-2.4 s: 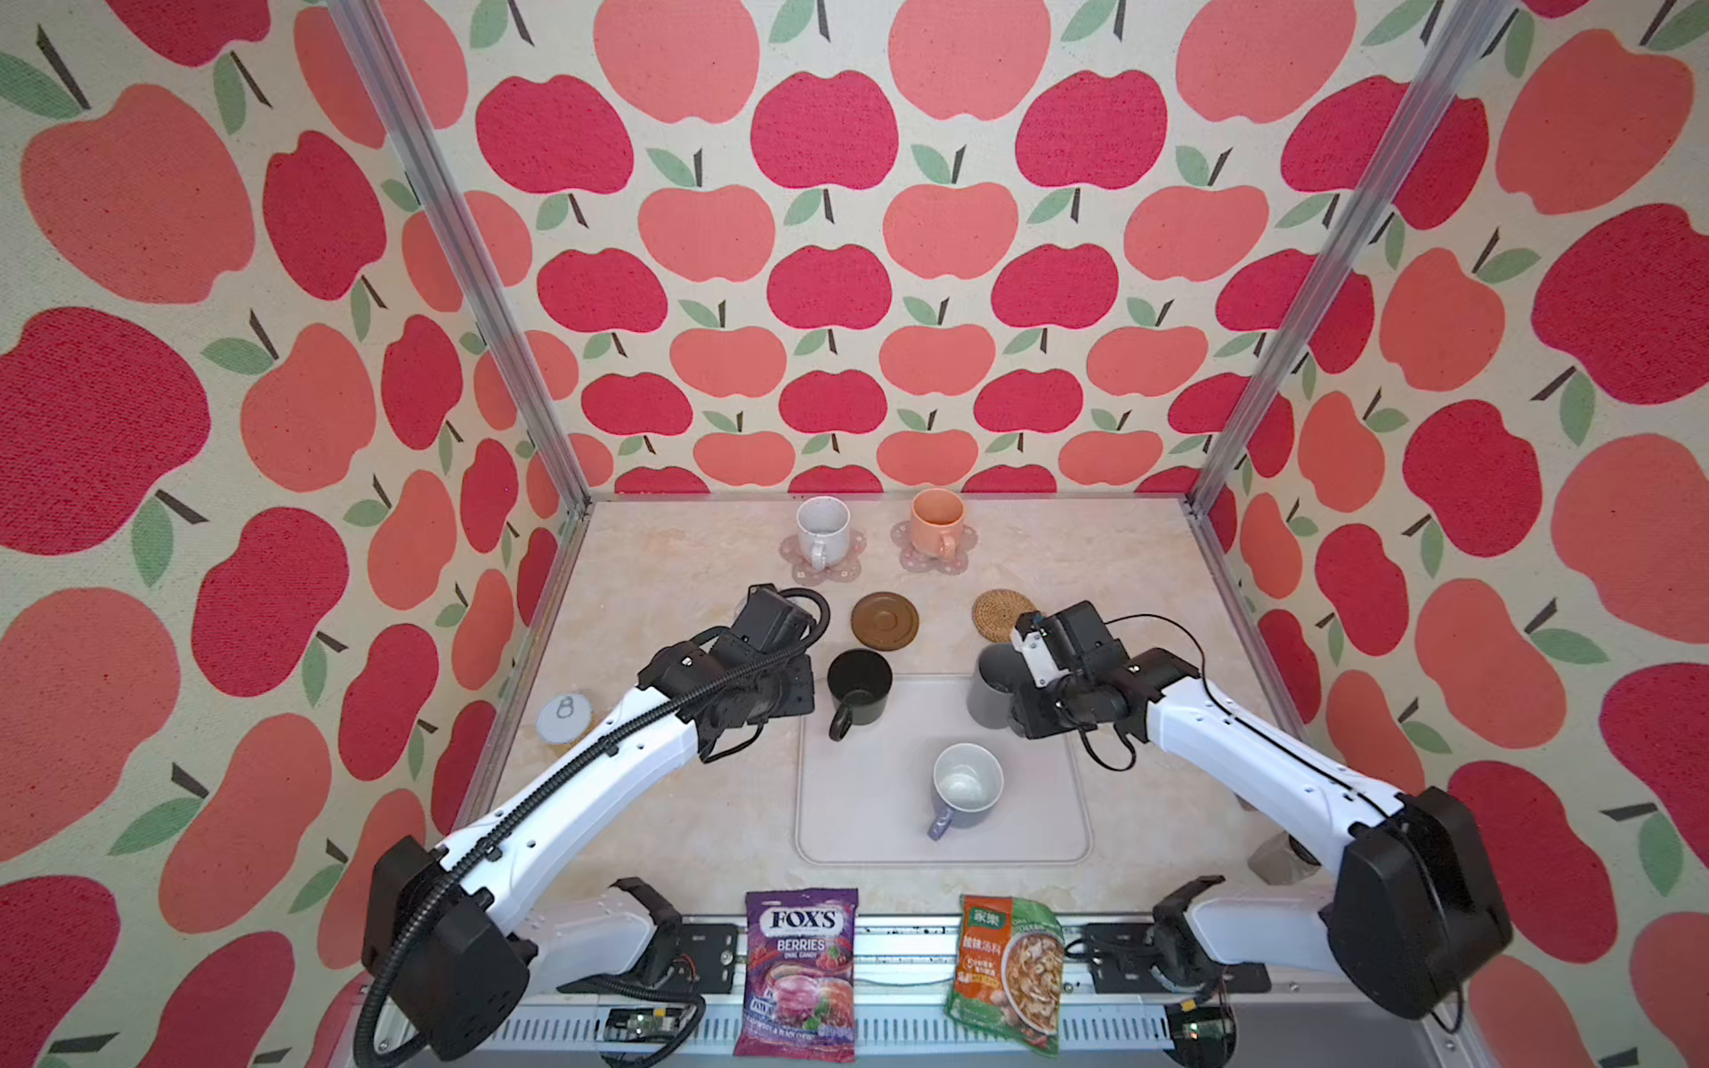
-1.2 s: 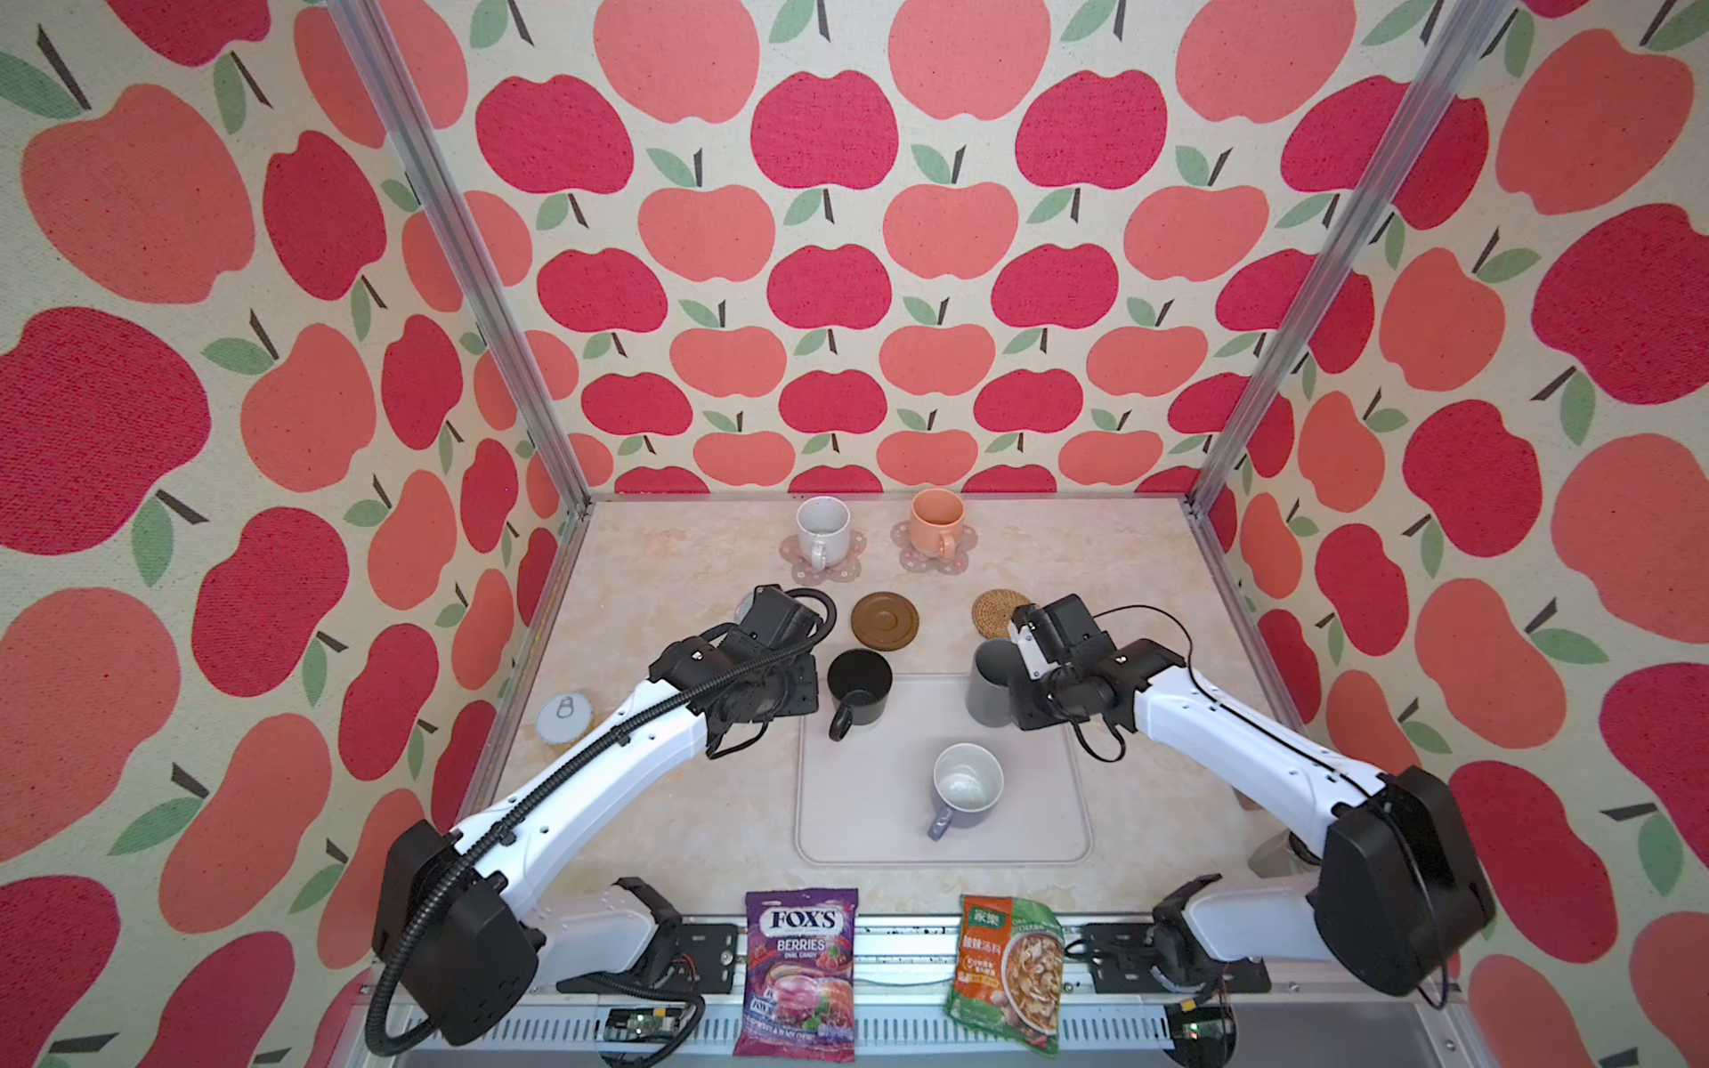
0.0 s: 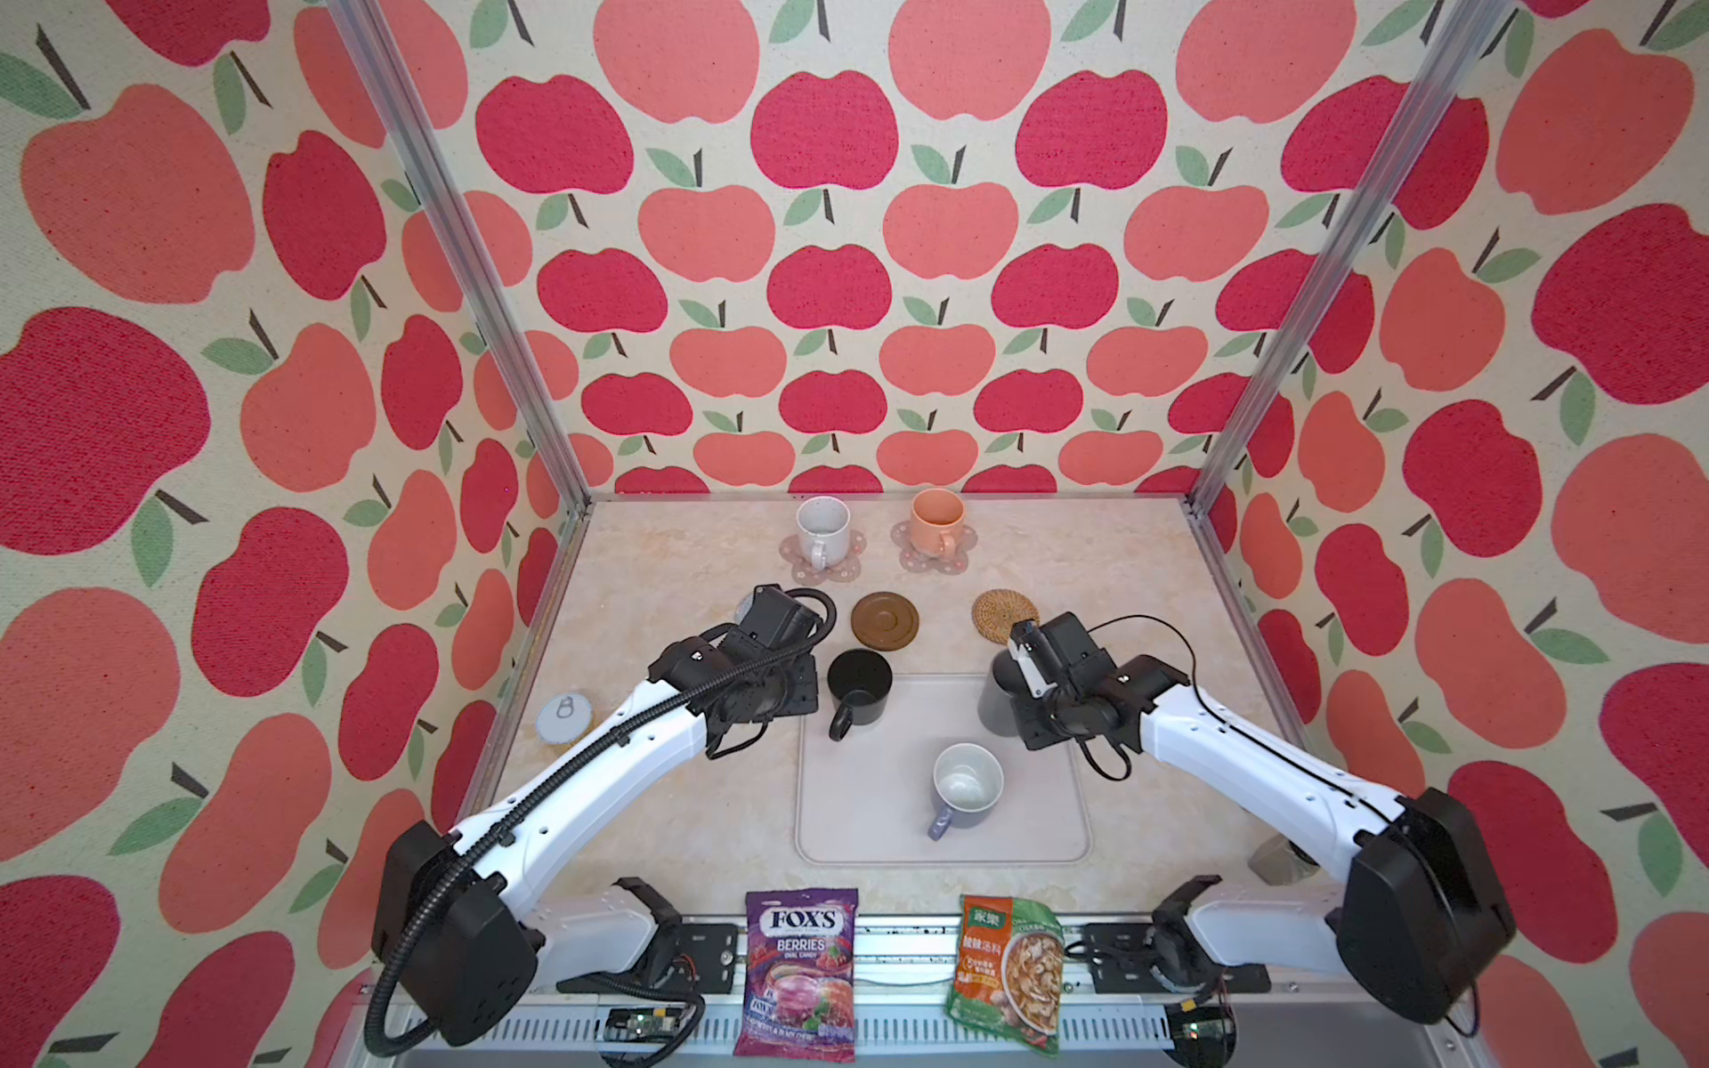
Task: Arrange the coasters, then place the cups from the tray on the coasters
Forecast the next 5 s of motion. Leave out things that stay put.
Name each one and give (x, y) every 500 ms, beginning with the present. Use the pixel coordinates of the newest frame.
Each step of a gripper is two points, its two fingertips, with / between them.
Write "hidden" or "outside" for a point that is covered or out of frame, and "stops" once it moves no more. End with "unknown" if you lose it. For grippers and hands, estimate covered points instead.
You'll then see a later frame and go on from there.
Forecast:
dark grey mug: (1012, 694) (1021, 674) (1031, 654) (1027, 624) (1025, 601) stops
left gripper: (790, 681)/(809, 694) (789, 682)/(808, 696) (788, 684)/(806, 697) (769, 661)/(792, 673) (764, 630)/(788, 641) (769, 611)/(793, 622) stops
right gripper: (1023, 724)/(1031, 716) (1031, 705)/(1039, 697) (1039, 686)/(1047, 678) (1030, 654)/(1038, 647) (1023, 627)/(1031, 622) stops

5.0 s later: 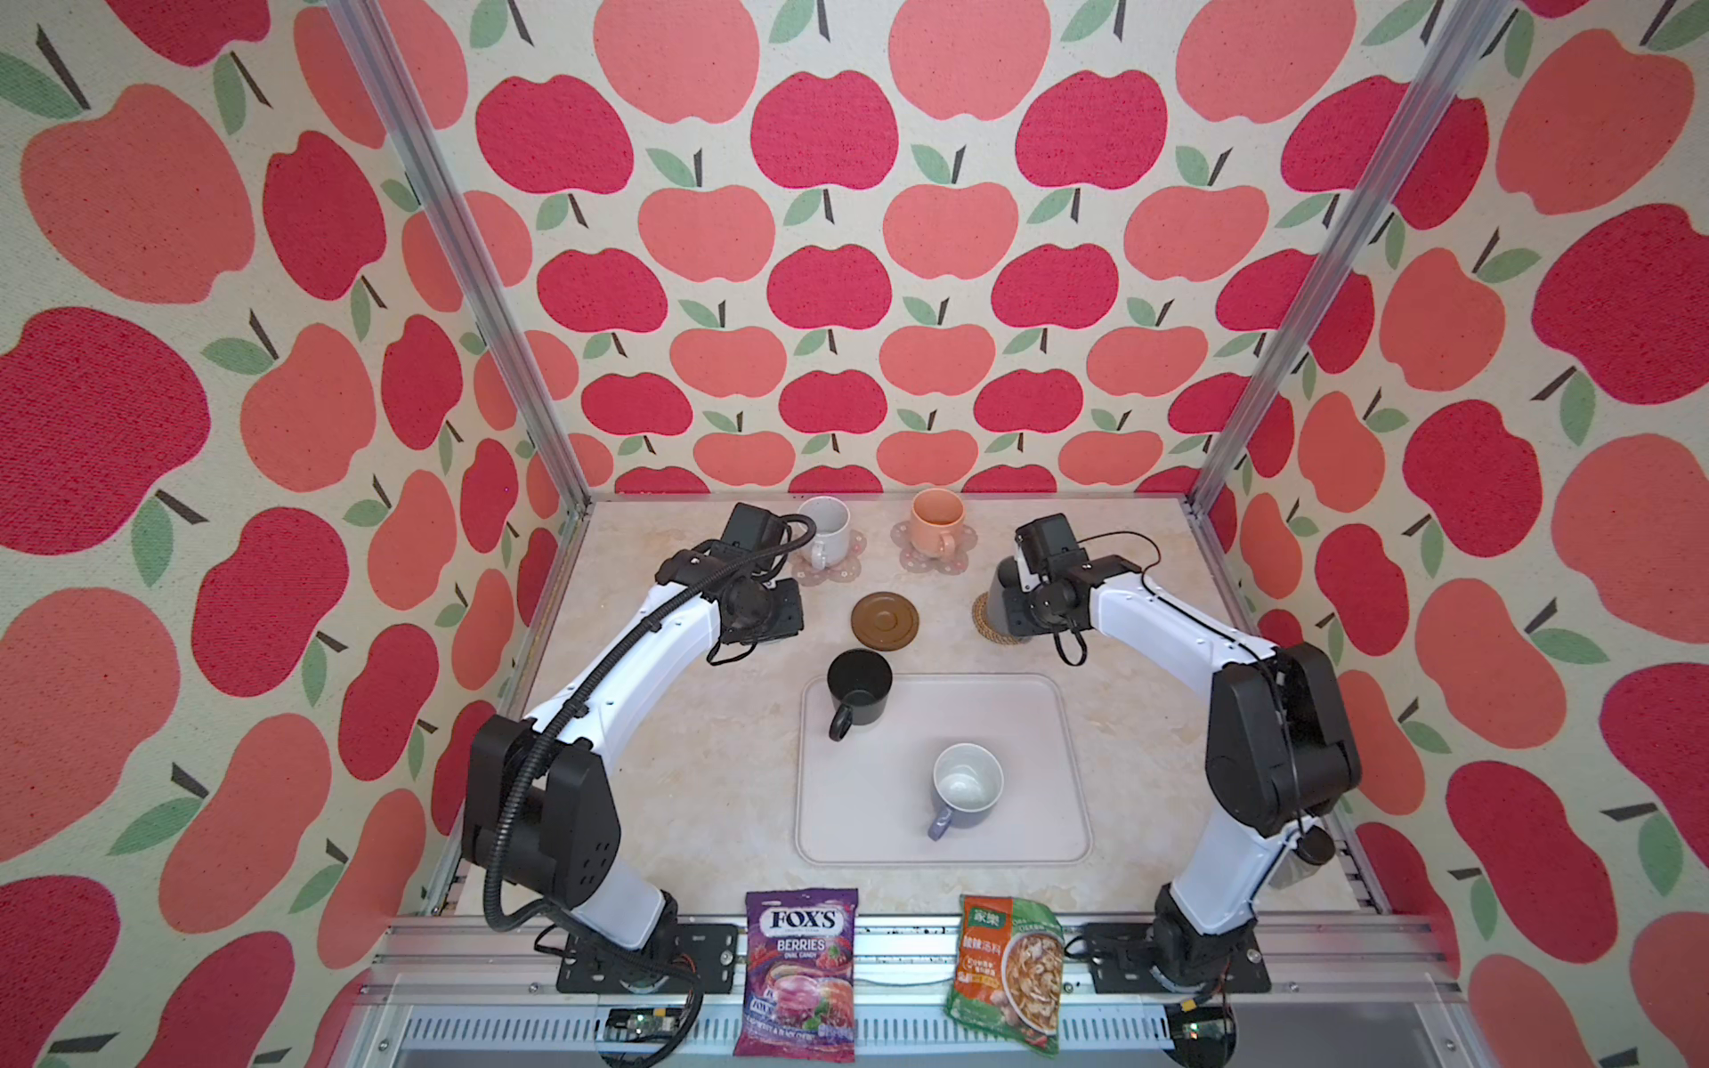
left gripper: (772, 606)/(796, 617) (772, 606)/(796, 617) (769, 610)/(793, 621) (776, 640)/(800, 651) (824, 702)/(841, 718) (871, 758)/(877, 783) (923, 791)/(919, 818) (944, 796)/(934, 824) (956, 792)/(941, 821) (953, 791)/(940, 818) (936, 781)/(925, 808)
right gripper: (1012, 625)/(1020, 619) (1007, 625)/(1025, 617) (1014, 622)/(1035, 611) (1039, 632)/(1058, 618) (1063, 674)/(1082, 657) (1064, 676)/(1083, 659) (1063, 680)/(1081, 664) (1063, 690)/(1082, 674) stops

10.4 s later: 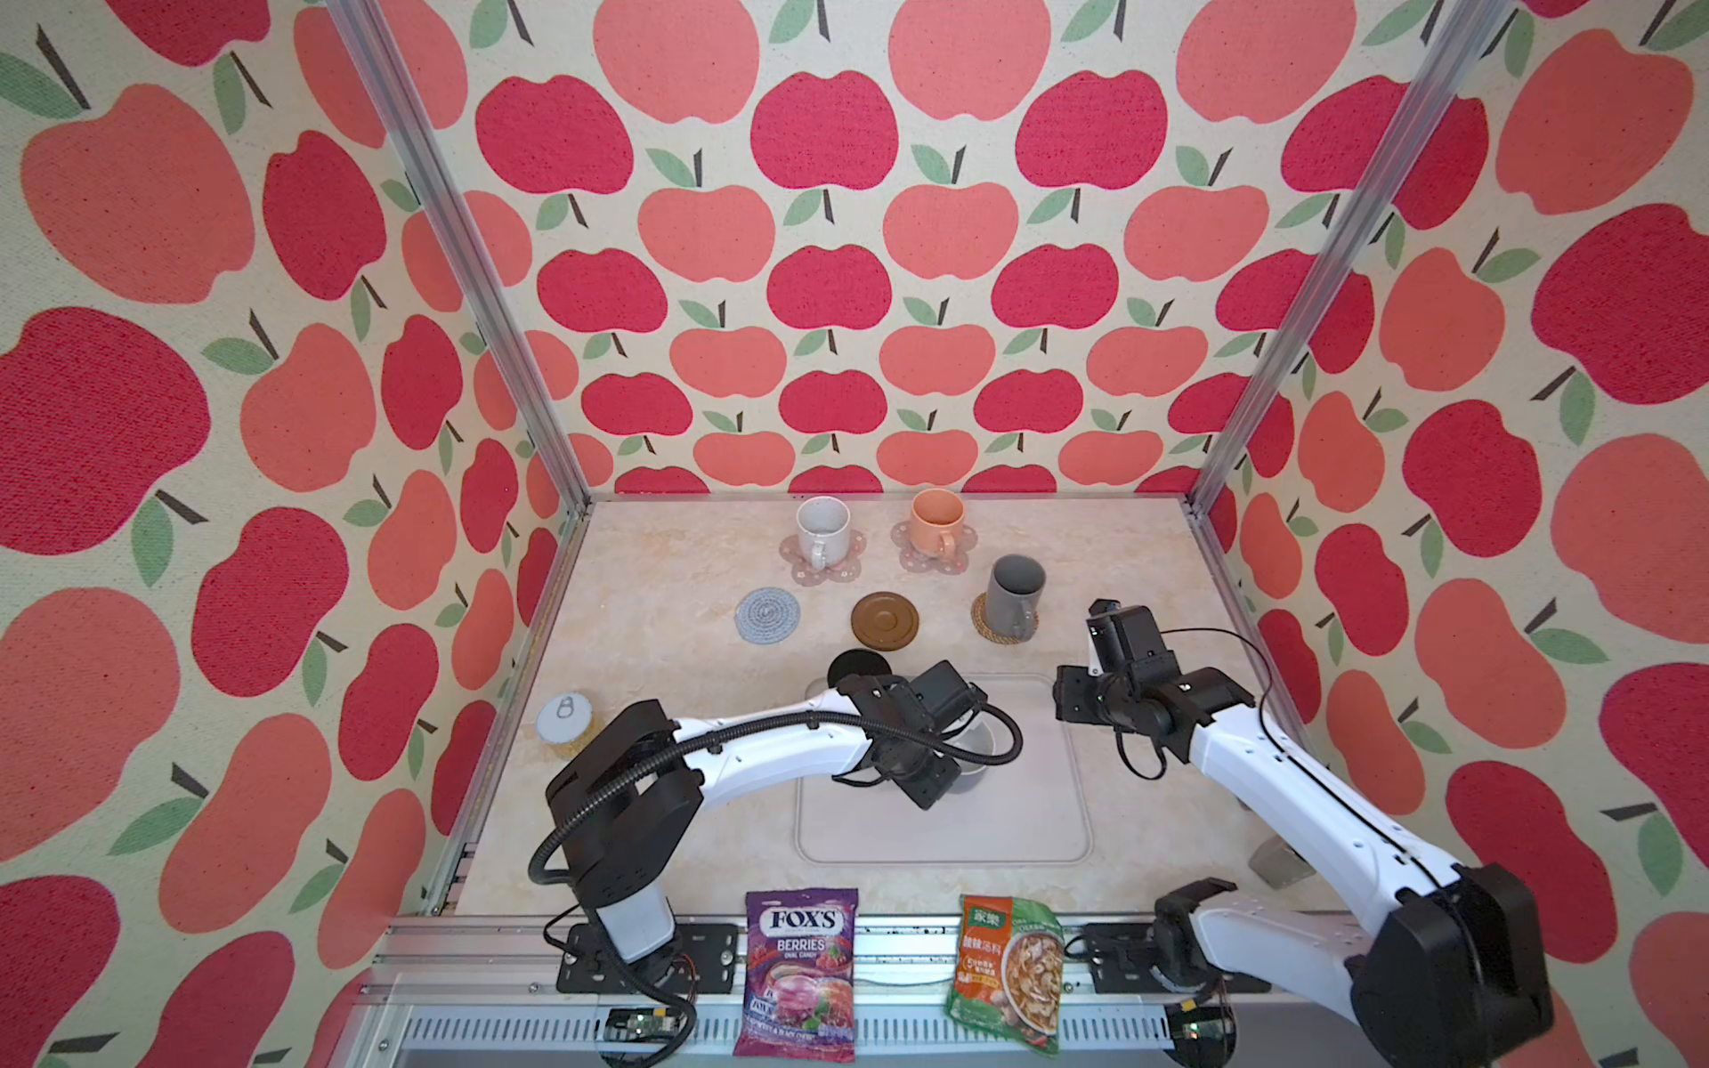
lavender mug with white interior: (956, 753) (956, 753) (951, 750) (945, 721) (911, 670) (841, 635) (777, 611) (757, 599) stops
left gripper: (940, 774)/(945, 782) (940, 774)/(945, 782) (935, 772)/(940, 780) (927, 748)/(935, 756) (884, 700)/(892, 708) (815, 667)/(823, 676) (756, 646)/(766, 651) (746, 632)/(756, 635) (745, 621)/(755, 624) (749, 613)/(760, 616) (756, 611)/(767, 614)

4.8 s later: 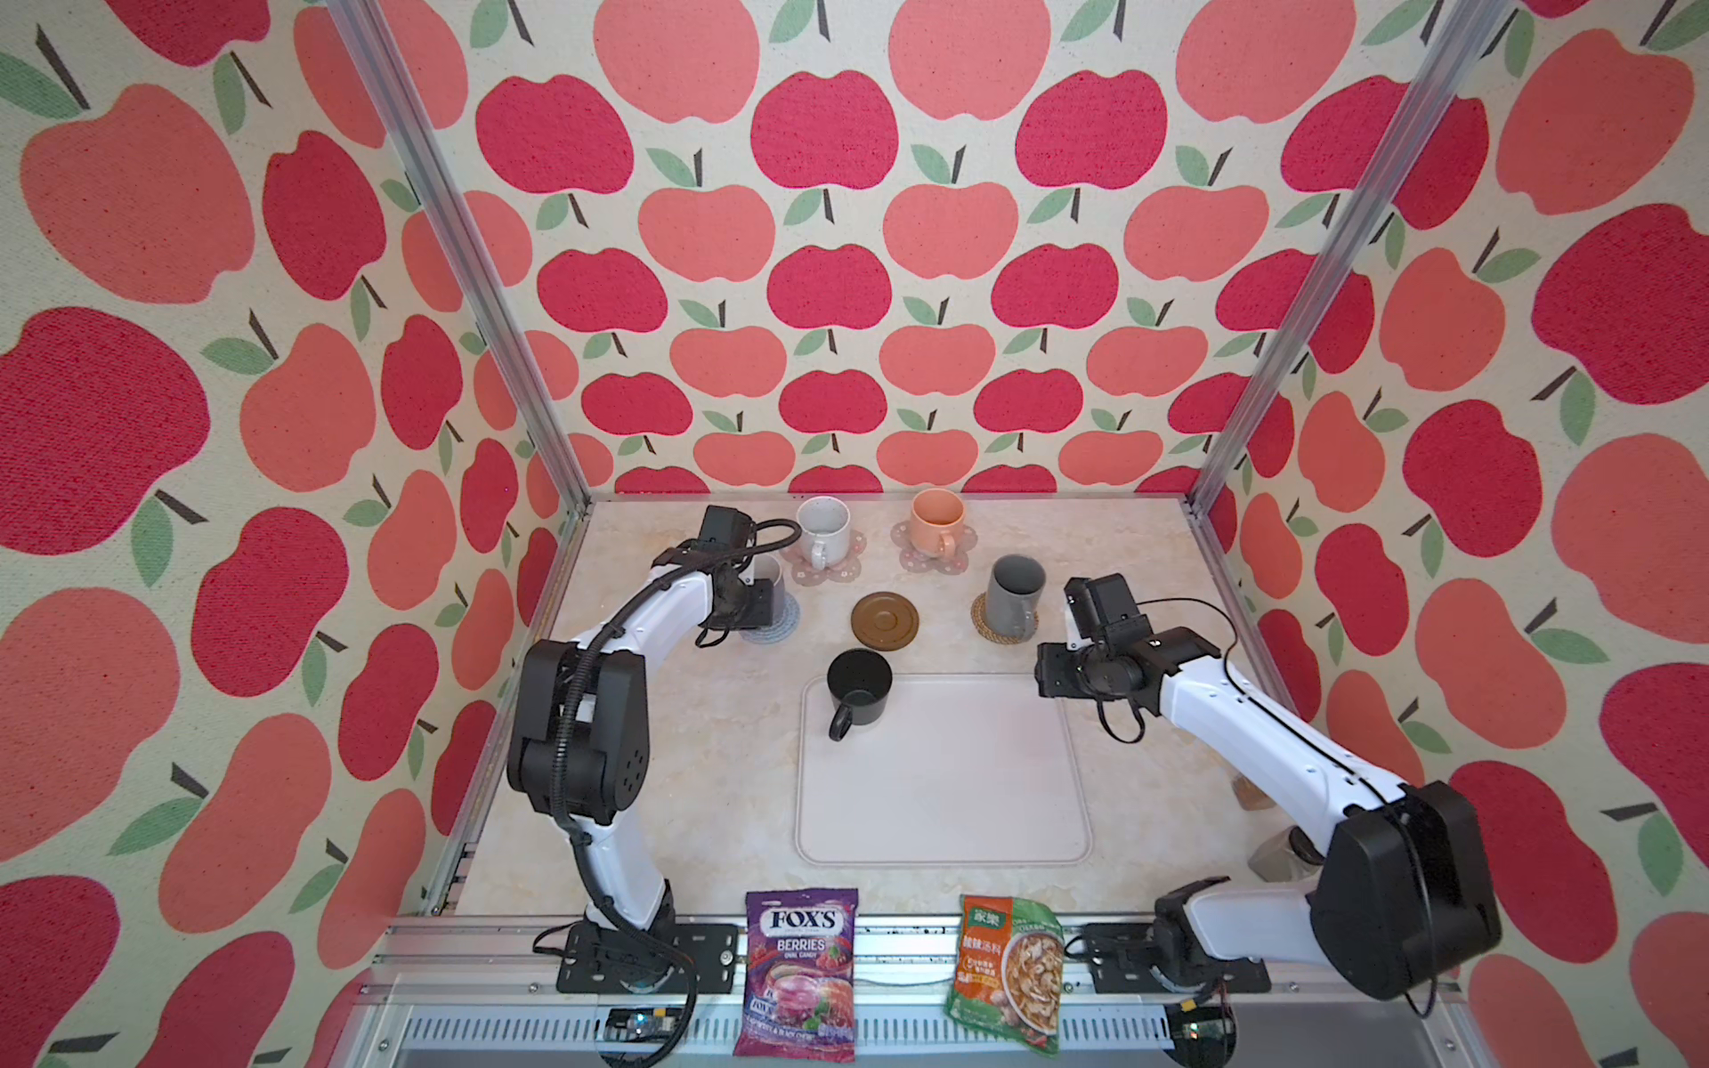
left gripper: (753, 611)/(764, 614) (761, 611)/(772, 614) (761, 614)/(772, 617) (761, 620)/(772, 622) (759, 622)/(774, 627) (751, 625)/(774, 632) (743, 617)/(769, 625) (724, 625)/(750, 633) (742, 668)/(767, 679) (789, 706)/(807, 725) (821, 712)/(836, 733)
right gripper: (1036, 678)/(1055, 662) (1036, 678)/(1055, 662) (1036, 678)/(1055, 662) (1034, 678)/(1053, 662) (1033, 678)/(1052, 662) (1031, 678)/(1050, 662) (1020, 682)/(1038, 666) (987, 690)/(1005, 672) (955, 697)/(971, 679) stops

